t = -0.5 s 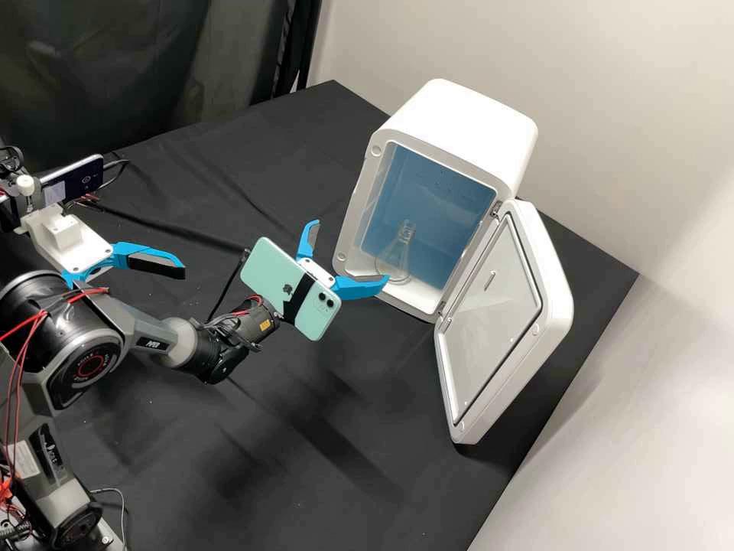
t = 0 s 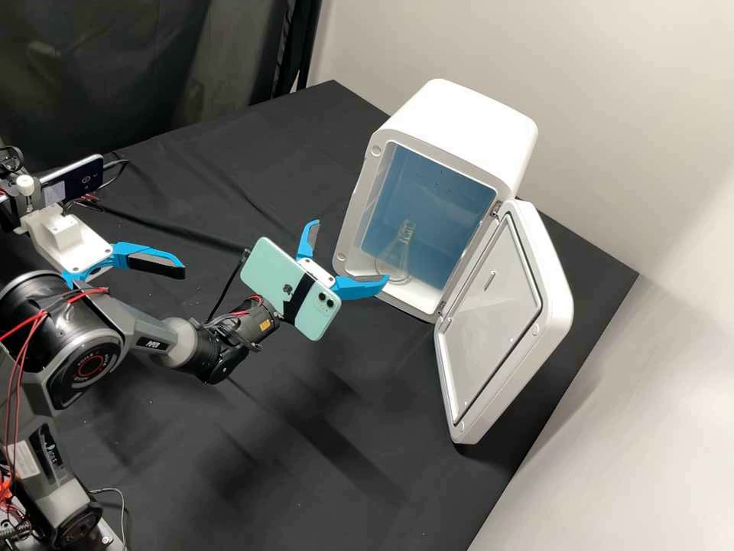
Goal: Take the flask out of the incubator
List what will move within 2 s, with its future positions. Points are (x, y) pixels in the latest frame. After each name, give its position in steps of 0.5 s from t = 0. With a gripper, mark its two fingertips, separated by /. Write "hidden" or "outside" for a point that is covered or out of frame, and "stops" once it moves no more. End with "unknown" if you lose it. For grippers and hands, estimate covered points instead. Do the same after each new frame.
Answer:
left gripper: (183, 273)/(101, 318) (212, 280)/(134, 328) (234, 264)/(167, 320) (247, 238)/(196, 295) (255, 223)/(213, 279)

